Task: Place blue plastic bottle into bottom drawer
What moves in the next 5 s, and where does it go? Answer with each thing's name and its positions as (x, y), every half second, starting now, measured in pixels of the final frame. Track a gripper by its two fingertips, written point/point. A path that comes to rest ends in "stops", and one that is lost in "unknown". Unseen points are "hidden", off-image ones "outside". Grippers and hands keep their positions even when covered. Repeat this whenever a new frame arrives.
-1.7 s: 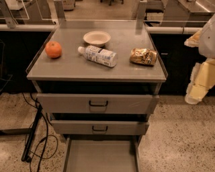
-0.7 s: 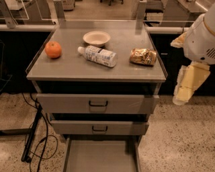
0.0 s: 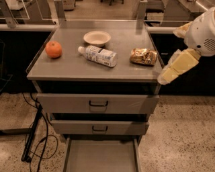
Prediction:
robot gripper with yellow fingers: (161, 82)/(174, 32) (158, 74)/(173, 30) (147, 68)/(161, 28) (132, 63)/(144, 25) (127, 61)/(138, 25) (116, 64)/(127, 30) (106, 67)/(118, 34) (98, 69)/(110, 38) (95, 71)/(106, 42) (95, 71)/(104, 45) (94, 72)/(102, 48)

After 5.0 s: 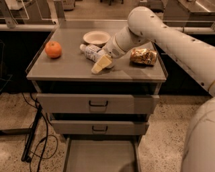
clear plastic bottle with blue label: (98, 56) (95, 56) (92, 57) (93, 59) (93, 60) (87, 68) (81, 75) (79, 79) (86, 78) (94, 77) (96, 76)
robot gripper with yellow fingers: (94, 72)/(102, 48) (95, 69)/(101, 50) (96, 67)/(100, 53) (97, 69)/(101, 55) (98, 71)/(102, 56) (93, 82)/(98, 63) (88, 92)/(94, 70) (87, 98)/(94, 74) (96, 94)/(101, 72) (104, 90)/(108, 71) (106, 88)/(109, 71)

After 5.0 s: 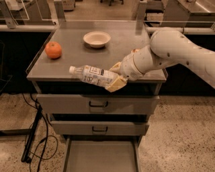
clear plastic bottle with blue label: (96, 76) (96, 76) (96, 76) (101, 78) (113, 83) (116, 88) (112, 93) (107, 101) (106, 105) (106, 115) (104, 127)
robot gripper with yellow fingers: (106, 88)/(109, 71) (106, 88)/(109, 71) (107, 89)/(110, 71) (111, 91)/(115, 73) (122, 98)/(127, 79) (125, 103)/(130, 84) (121, 107)/(126, 89) (116, 114)/(120, 97) (114, 118)/(119, 101) (114, 128)/(118, 111) (112, 140)/(116, 123)

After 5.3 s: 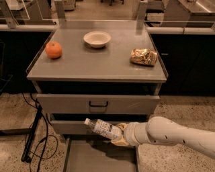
clear plastic bottle with blue label: (105, 129) (108, 138) (107, 138) (103, 148) (101, 150) (102, 149) (106, 148) (106, 149) (103, 151) (104, 152) (104, 153)
robot gripper with yellow fingers: (112, 142)/(116, 126) (114, 150)/(118, 135) (113, 150)/(118, 135) (109, 160)/(114, 145) (107, 162)/(112, 148) (107, 161)/(112, 147) (110, 159)/(115, 146) (109, 160)/(114, 147) (107, 162)/(113, 149) (107, 163)/(113, 150) (108, 163)/(113, 151)

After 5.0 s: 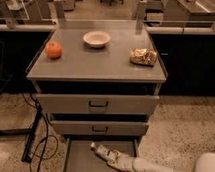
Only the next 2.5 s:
clear plastic bottle with blue label: (104, 153) (105, 154) (104, 156) (102, 162) stops
robot gripper with yellow fingers: (108, 163)/(113, 151) (108, 164)/(114, 152) (107, 166)/(113, 154) (105, 171)/(111, 161) stops

